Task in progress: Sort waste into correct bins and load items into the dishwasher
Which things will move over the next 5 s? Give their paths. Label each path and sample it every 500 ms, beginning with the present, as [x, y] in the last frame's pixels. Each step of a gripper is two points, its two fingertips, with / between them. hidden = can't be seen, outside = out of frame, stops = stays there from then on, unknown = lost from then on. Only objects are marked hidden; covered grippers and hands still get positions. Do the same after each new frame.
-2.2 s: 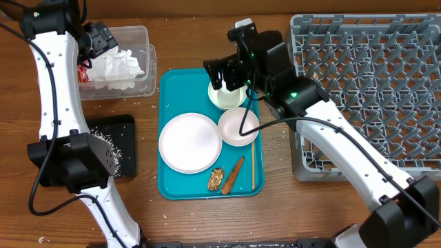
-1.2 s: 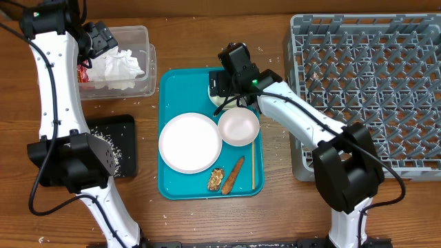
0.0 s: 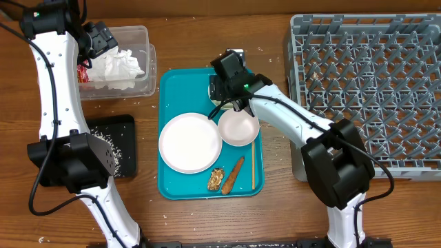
white cup: hidden hidden hidden [399, 57] [419, 74] [432, 88] [425, 95] [422, 100] stops
robot's right gripper: [216, 85]/[242, 84] [220, 89]/[241, 87] [240, 56]/[262, 57] [409, 38]/[429, 54] [417, 57]/[433, 74] outside [432, 73]/outside [392, 19]/[419, 41] [232, 53]/[263, 53] [196, 94]/[225, 87] [208, 92]/[221, 88]

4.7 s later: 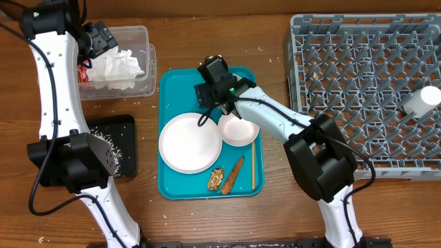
white bowl: [228, 91] [228, 91] [228, 88] [252, 68] [361, 48] [387, 68] [392, 40] [392, 28] [396, 26] [397, 31] [403, 45]
robot's right gripper: [202, 93]/[224, 88] [209, 93]/[220, 90] [209, 96]/[210, 95] [224, 57]/[224, 57] [374, 32]/[375, 32] [386, 57]/[386, 57] [396, 26]/[396, 26] [398, 17]/[398, 17] [402, 14]/[402, 14] [403, 21]/[403, 21] [426, 28]/[426, 32]

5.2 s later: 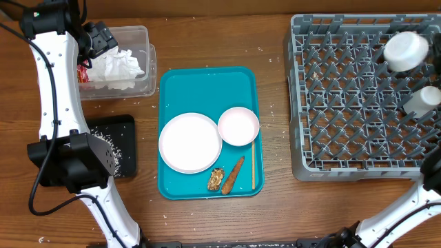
robot's right gripper: [439, 35]/[438, 43] outside [410, 28]/[410, 28] [415, 47]/[415, 47] [419, 51]/[419, 51] [416, 34]/[416, 34] [408, 47]/[408, 47] [416, 53]/[416, 53] [432, 58]/[432, 58] [414, 41]/[415, 41] [423, 52]/[423, 52]

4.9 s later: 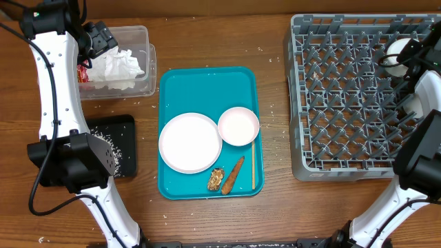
robot's right gripper: [420, 51]/[420, 51] [434, 58]/[434, 59] [415, 45]/[415, 45] [424, 53]/[424, 53] [427, 61]/[427, 61] [423, 15]/outside [284, 54]/[312, 50] [217, 117]/[246, 111] [209, 124]/[231, 125] [219, 126]/[228, 126] [219, 114]/[221, 114]

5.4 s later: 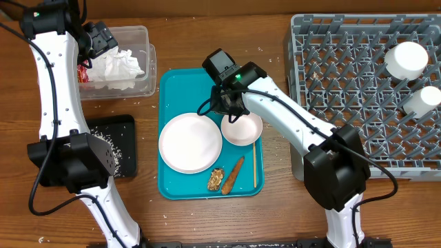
white cup: [422, 101] [422, 101] [422, 101] [422, 101] hidden [422, 101] [422, 101] [423, 101] [425, 101] [428, 103] [431, 104]
pink bowl: [242, 127] [242, 127] [242, 113] [328, 79] [407, 94] [410, 100] [397, 95] [393, 94] [400, 101] [410, 118] [418, 133]
gray dishwasher rack: [370, 96] [370, 96] [370, 96] [370, 96] [370, 96] [370, 96] [370, 96] [371, 97] [373, 100] [377, 104] [380, 108]
robot's right gripper: [222, 108]/[230, 108] [224, 118]/[235, 119] [225, 110]/[225, 110] [306, 57]/[306, 57] [416, 74]/[416, 74] [404, 90]/[404, 90] [402, 81]/[402, 81] [390, 88]/[390, 88] [405, 89]/[405, 90] [440, 118]/outside [439, 124]/outside

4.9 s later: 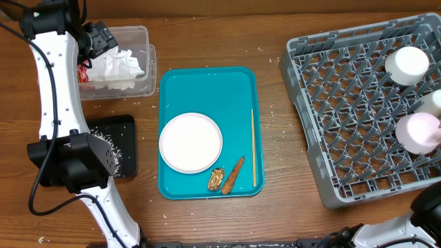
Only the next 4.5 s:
white cup: [431, 104] hidden [431, 104] [431, 104] [431, 104] [426, 103] stops
white bowl: [407, 65] hidden [407, 65] [407, 65] [407, 65] [401, 64] [396, 63] [396, 63] [398, 63] [400, 64]
pink bowl: [418, 133] [418, 133] [420, 133] [420, 133] [420, 133] [413, 131] [407, 130] stops
gray dishwasher rack: [380, 108] [380, 108] [380, 108] [380, 108] [380, 108] [373, 106] [368, 105] stops
robot's right gripper: outside [362, 84]/[380, 96] [283, 85]/[314, 86] [286, 96]/[304, 97] [287, 84]/[298, 85] [286, 67]/[291, 67] [276, 54]/[280, 54] [278, 67]/[289, 68] [281, 72]/[286, 72] [284, 60]/[289, 60]

